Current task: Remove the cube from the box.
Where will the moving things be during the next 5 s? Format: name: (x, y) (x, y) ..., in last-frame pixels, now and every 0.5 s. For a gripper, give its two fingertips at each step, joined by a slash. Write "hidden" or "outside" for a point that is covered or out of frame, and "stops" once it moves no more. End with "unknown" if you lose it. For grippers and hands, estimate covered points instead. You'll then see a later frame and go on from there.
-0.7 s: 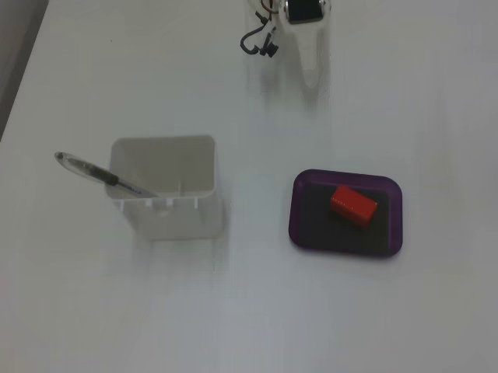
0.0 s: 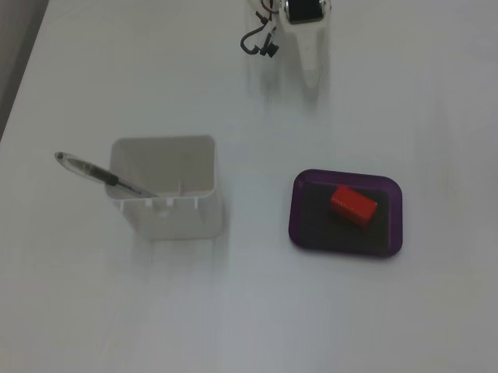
red cube: (353, 206) (353, 206) (353, 206) (353, 206) (353, 206) (353, 206) (355, 202) (347, 199) (347, 142) (333, 117) (322, 114)
gripper: (308, 89)/(308, 89) (308, 88)/(308, 89) (300, 75)/(300, 75) (303, 86)/(303, 86) (342, 139)/(337, 150) (373, 178)/(366, 197) (363, 197)/(356, 215) (351, 198)/(349, 203) (356, 142)/(355, 147) (339, 114)/(339, 119) (326, 111)/(326, 116)

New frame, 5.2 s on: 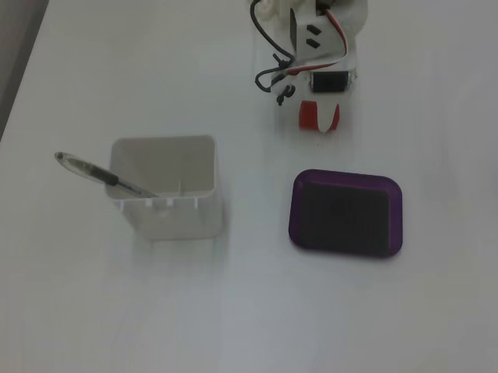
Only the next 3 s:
gripper: (325, 115)/(325, 120) (322, 118)/(324, 128) (325, 106)/(328, 118) (324, 64)/(327, 69) (318, 81)/(320, 84) (314, 87)/(316, 92) (313, 85)/(313, 85)

